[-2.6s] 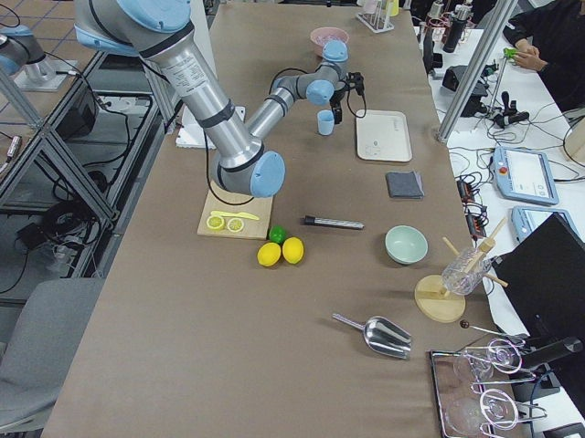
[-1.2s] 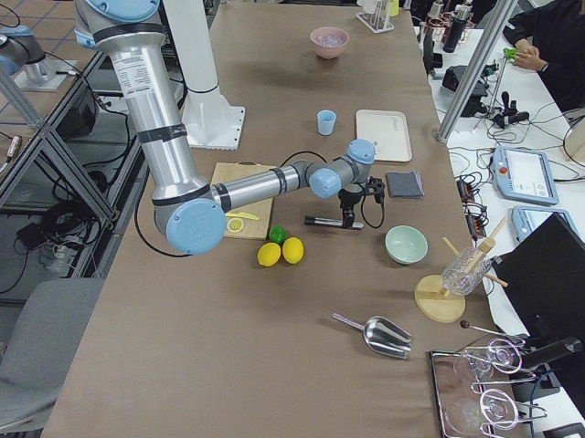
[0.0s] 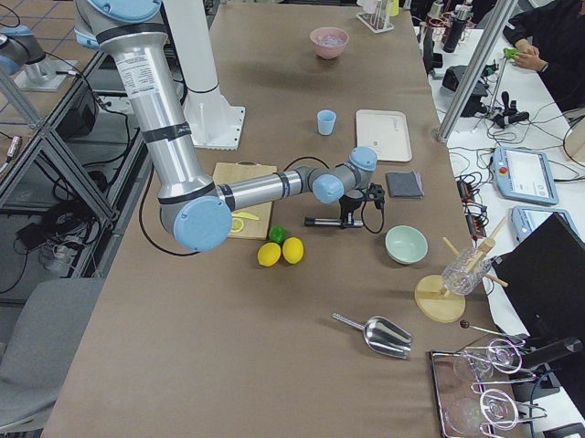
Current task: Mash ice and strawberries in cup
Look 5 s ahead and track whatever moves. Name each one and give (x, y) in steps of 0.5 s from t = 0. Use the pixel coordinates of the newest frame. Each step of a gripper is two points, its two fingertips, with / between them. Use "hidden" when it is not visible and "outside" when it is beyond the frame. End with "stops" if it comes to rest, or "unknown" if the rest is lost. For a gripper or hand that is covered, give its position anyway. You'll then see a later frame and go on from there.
steel muddler with black tip: (334, 223) (340, 157) (336, 128) (331, 103) (328, 83) (329, 86) (330, 89) (331, 92) (331, 95) (331, 98) (332, 91)
robot's right gripper: (347, 211)/(348, 217) (350, 156)/(353, 162) (345, 101)/(348, 106) (331, 81)/(334, 87) (334, 75)/(337, 81) (338, 80)/(341, 85) (335, 84)/(337, 88) (335, 86)/(337, 90) (335, 90)/(337, 94) stops

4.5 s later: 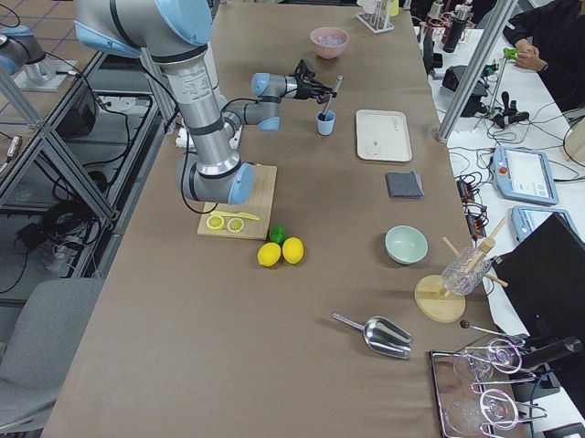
steel muddler with black tip: (331, 98) (332, 91) (334, 86) (334, 91) (334, 95) (334, 99) (344, 109) (353, 119) (360, 134) (353, 185) (350, 208)
robot's right gripper: (335, 92)/(337, 96) (337, 92)/(340, 96) (337, 79)/(340, 83) (337, 86)/(341, 90) (338, 92)/(341, 95) (337, 92)/(340, 96) (341, 78)/(344, 82) (358, 87)/(361, 91) (372, 132)/(375, 138) (361, 187)/(362, 193) (357, 218)/(358, 225)

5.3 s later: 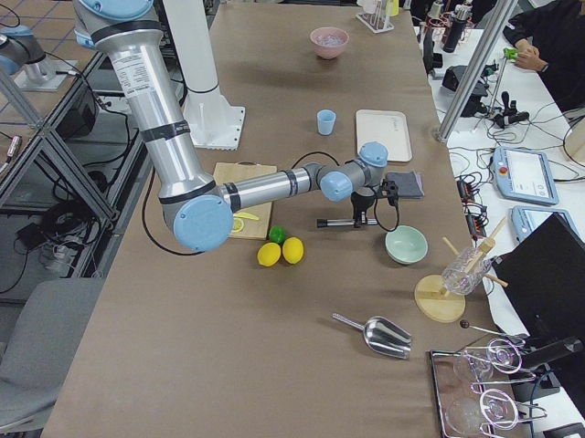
steel muddler with black tip: (347, 223) (343, 226) (338, 230) (338, 230) (338, 230) hidden hidden hidden hidden hidden hidden
robot's right gripper: (353, 226)/(354, 232) (348, 231)/(349, 237) (352, 226)/(353, 246) (358, 246)/(357, 274) (349, 270)/(348, 301) (342, 283)/(341, 316) (331, 280)/(331, 314) (327, 286)/(328, 320) (327, 287)/(328, 321) (327, 288)/(328, 321) (323, 290)/(325, 324)

